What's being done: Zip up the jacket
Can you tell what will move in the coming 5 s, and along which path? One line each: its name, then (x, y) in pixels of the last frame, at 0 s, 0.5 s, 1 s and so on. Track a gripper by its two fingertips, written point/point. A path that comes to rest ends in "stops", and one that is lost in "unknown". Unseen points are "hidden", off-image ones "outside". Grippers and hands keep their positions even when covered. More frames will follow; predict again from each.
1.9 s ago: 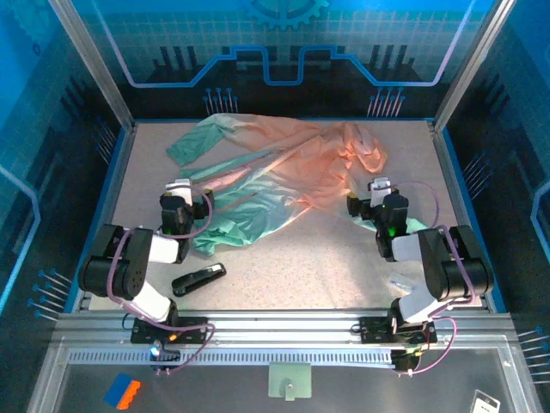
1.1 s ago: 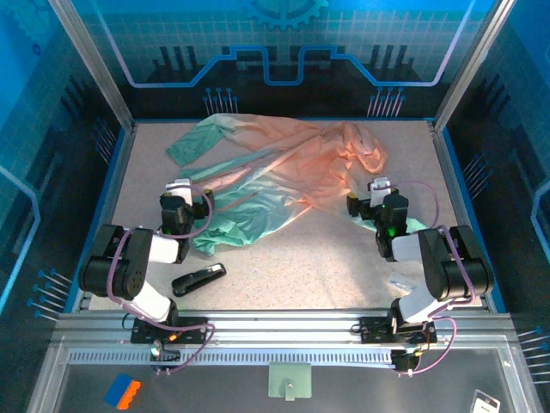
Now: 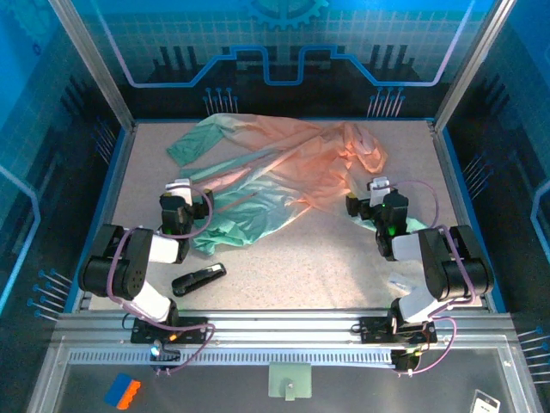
peach and mint green jacket: (285, 175) (285, 175) (288, 175) (294, 177) (299, 181) (300, 182) (302, 184) (315, 189) (321, 191) stops
robot's left gripper: (175, 192)/(205, 191) (174, 180)/(204, 178) (209, 186)/(230, 183) (265, 219)/(282, 221) (310, 215)/(328, 222) (226, 183)/(247, 183) (229, 209)/(237, 208) (272, 239)/(275, 239) (272, 237)/(284, 237) (254, 213)/(266, 211) (271, 156)/(280, 151)
robot's right gripper: (352, 194)/(381, 189) (349, 185)/(379, 179) (338, 179)/(367, 178) (330, 202)/(348, 204) (344, 203)/(360, 208) (317, 207)/(333, 209) (328, 196)/(334, 196) (334, 183)/(339, 183) (336, 178)/(348, 178) (333, 183)/(346, 184) (330, 192)/(342, 193)

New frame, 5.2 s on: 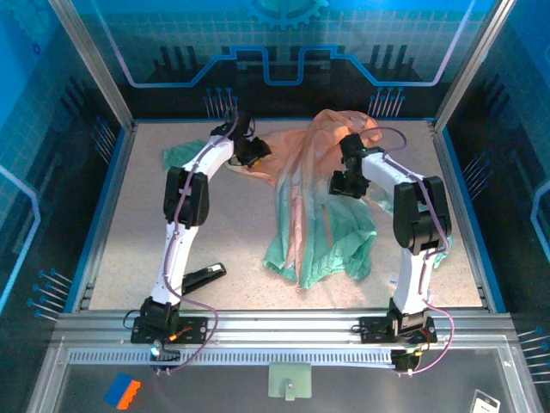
peach and mint green jacket: (321, 191) (300, 194) (296, 194) (293, 194) (290, 194) (290, 193) stops
robot's left gripper: (259, 162)/(267, 156) (220, 182)/(227, 175) (212, 188)/(220, 180) (218, 187)/(229, 181) (235, 258)/(248, 258) (248, 274)/(262, 280) (259, 270)/(260, 270) (262, 255)/(262, 255) (272, 245)/(272, 245) (271, 244)/(271, 244) (260, 243)/(270, 241)
robot's right gripper: (335, 193)/(347, 196) (333, 209)/(344, 211) (317, 223)/(328, 224) (311, 204)/(322, 205) (290, 241)/(300, 240) (292, 235)/(301, 235) (299, 226)/(307, 226) (305, 210)/(317, 210) (284, 223)/(293, 225) (271, 224)/(277, 227) (278, 225)/(278, 226)

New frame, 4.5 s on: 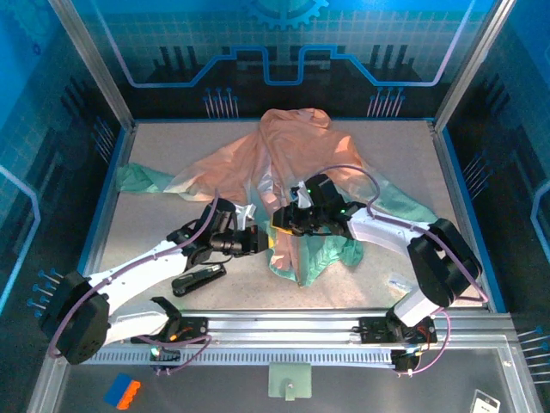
robot's left gripper: (271, 244)/(271, 244) (260, 242)/(270, 240) (271, 243)/(280, 240) (278, 245)/(288, 240) (282, 243)/(289, 238) (287, 239)/(287, 239) (278, 234)/(278, 234) (277, 236)/(277, 236) (274, 237)/(274, 237) stops
robot's right gripper: (271, 224)/(277, 227) (278, 224)/(279, 224) (282, 224)/(282, 224) (282, 226)/(283, 226) (285, 226)/(285, 227) (286, 229)/(286, 229) (285, 230)/(291, 233) (281, 234)/(286, 236) (276, 229)/(281, 233) (276, 230)/(281, 234) (277, 233)/(278, 234)

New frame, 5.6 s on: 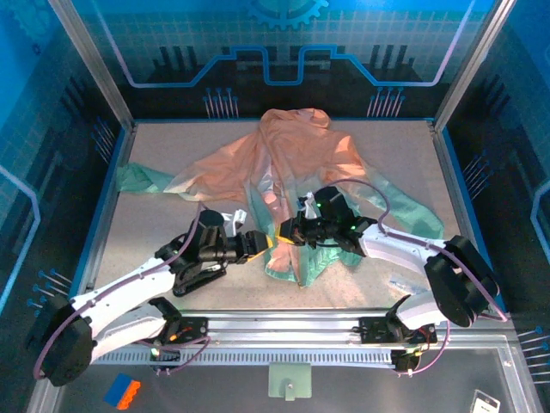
robot's left gripper: (264, 248)/(271, 244) (272, 245)/(278, 241) (272, 245)/(277, 241) (270, 242)/(274, 239) (271, 242)/(274, 239) (271, 243)/(271, 243) (268, 247)/(268, 247) (270, 254)/(270, 254) (270, 256)/(270, 256) (296, 253)/(296, 253) (305, 252)/(306, 252)
robot's right gripper: (277, 234)/(277, 235) (275, 233)/(276, 234) (275, 233)/(276, 234) (277, 236)/(277, 236) (277, 236)/(277, 236) (276, 237)/(279, 239) (297, 246)/(307, 250) (304, 275)/(313, 276) (309, 270)/(310, 270) (325, 253)/(325, 253) (316, 254)/(323, 256)

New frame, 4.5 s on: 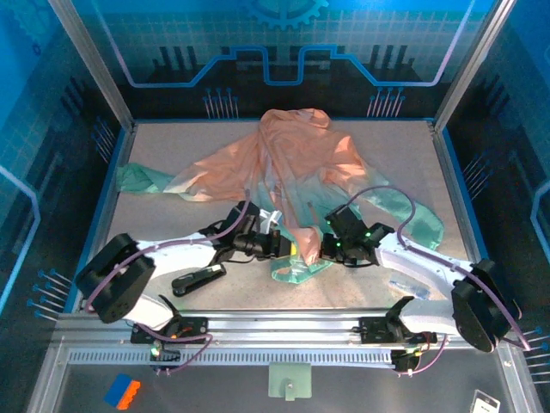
robot's left gripper: (295, 252)/(295, 252) (305, 253)/(305, 253) (306, 251)/(306, 251) (301, 244)/(301, 244) (282, 231)/(282, 231) (283, 234)/(283, 234) (289, 242)/(289, 242) (287, 237)/(287, 237) (287, 240)/(287, 240) (287, 241)/(287, 241) (282, 233)/(282, 233)
robot's right gripper: (324, 253)/(325, 253) (316, 253)/(323, 255) (315, 260)/(325, 261) (321, 255)/(322, 255) (315, 241)/(315, 241) (302, 232)/(302, 232) (297, 235)/(301, 237) (296, 237)/(303, 237) (295, 246)/(305, 242) (294, 258)/(303, 252) (298, 243)/(299, 243)

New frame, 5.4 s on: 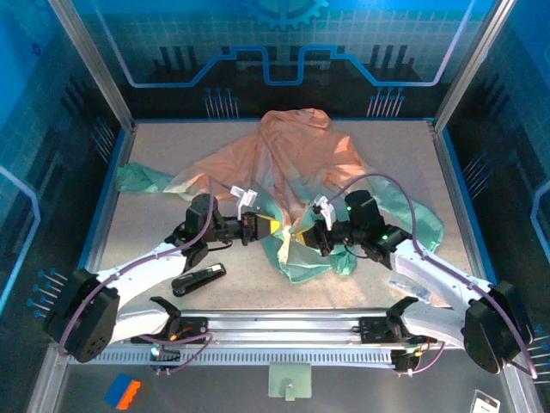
robot's left gripper: (278, 223)/(278, 223) (281, 225)/(281, 225) (283, 227)/(283, 227) (284, 226)/(284, 226) (285, 227)/(285, 227) (285, 227)/(285, 227) (284, 224)/(284, 224) (283, 225)/(283, 225) (282, 227)/(282, 227) (282, 230)/(282, 230) (277, 235)/(282, 243)

